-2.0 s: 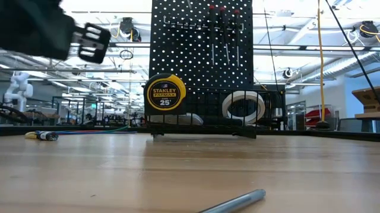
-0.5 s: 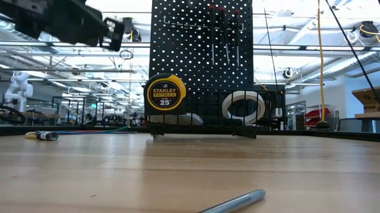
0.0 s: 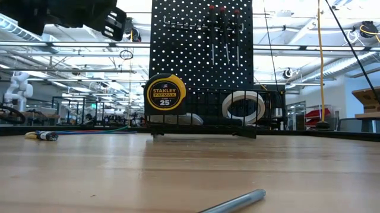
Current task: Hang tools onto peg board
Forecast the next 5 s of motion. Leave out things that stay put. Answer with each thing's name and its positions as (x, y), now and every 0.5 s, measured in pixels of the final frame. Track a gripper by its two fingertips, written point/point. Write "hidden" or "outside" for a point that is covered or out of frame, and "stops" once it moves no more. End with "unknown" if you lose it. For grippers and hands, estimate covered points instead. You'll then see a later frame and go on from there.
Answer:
black screwdriver with red cap: hidden hidden hidden hidden hidden hidden (119, 7) (122, 6) (148, 5) (187, 8) (196, 14)
robot's left gripper: outside outside outside outside outside outside (124, 11)/(124, 10) (127, 20)/(126, 20) (127, 25)/(120, 19) (124, 22)/(116, 14) (123, 24)/(115, 16)

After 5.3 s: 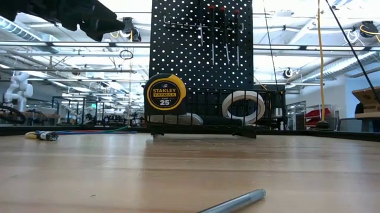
black screwdriver with red cap: (201, 17) (200, 22) (200, 32) (200, 34) (200, 34) (200, 34) hidden (200, 34) stops
black screwdriver with red cap: (233, 203) (233, 203) (233, 203) (233, 203) (233, 203) (233, 203) (233, 203) (233, 203) (212, 183) (183, 157) (165, 142)
robot's left gripper: (123, 25)/(115, 18) (123, 25)/(115, 18) (123, 25)/(115, 18) (123, 25)/(115, 18) (119, 20)/(109, 12) outside outside outside outside outside outside
robot's right gripper: outside (194, 3)/(196, 3) (189, 6)/(201, 8) (188, 4)/(201, 6) outside outside outside/(132, 39) (211, 74)/(173, 98) outside (188, 211)/(188, 210) (202, 131)/(202, 131)

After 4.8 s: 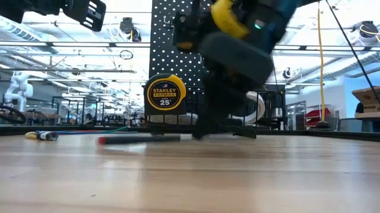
black screwdriver with red cap: (164, 139) (166, 148) (163, 150) (164, 150) (161, 81) (169, 18) (157, 6) (139, 6) (119, 6) (98, 11) (96, 11)
robot's right gripper: (195, 137)/(195, 137) (205, 136)/(206, 136) (129, 89)/(141, 98) (127, 179)/(136, 175) (116, 96)/(119, 97) outside outside outside outside outside outside

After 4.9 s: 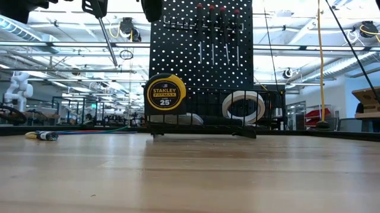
black screwdriver with red cap: (97, 11) (94, 11) (90, 11) (72, 62) (9, 149) (9, 159) (9, 159) (9, 159) (9, 159) (9, 159) (12, 162)

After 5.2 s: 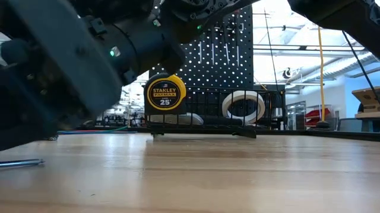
black screwdriver with red cap: (15, 163) (36, 164) (97, 157) (130, 153) (155, 151) (181, 149) (183, 149) (170, 106) (133, 28) (112, 8) (108, 10)
robot's right gripper: outside (64, 209)/(65, 209) (155, 170)/(155, 170) (193, 132)/(193, 132) (173, 78)/(173, 78) (118, 84)/(126, 98) (128, 169)/(137, 164) (124, 137)/(127, 137) outside outside outside

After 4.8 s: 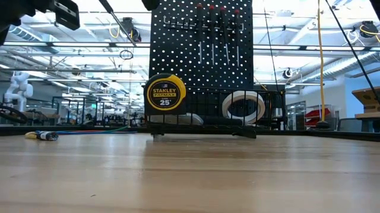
black screwdriver with red cap: (109, 9) (108, 12) (105, 11) (98, 14) (106, 10) (108, 12) (108, 16) hidden hidden hidden (185, 8)
robot's right gripper: outside outside outside outside outside outside outside (78, 2)/(81, 5) outside outside outside

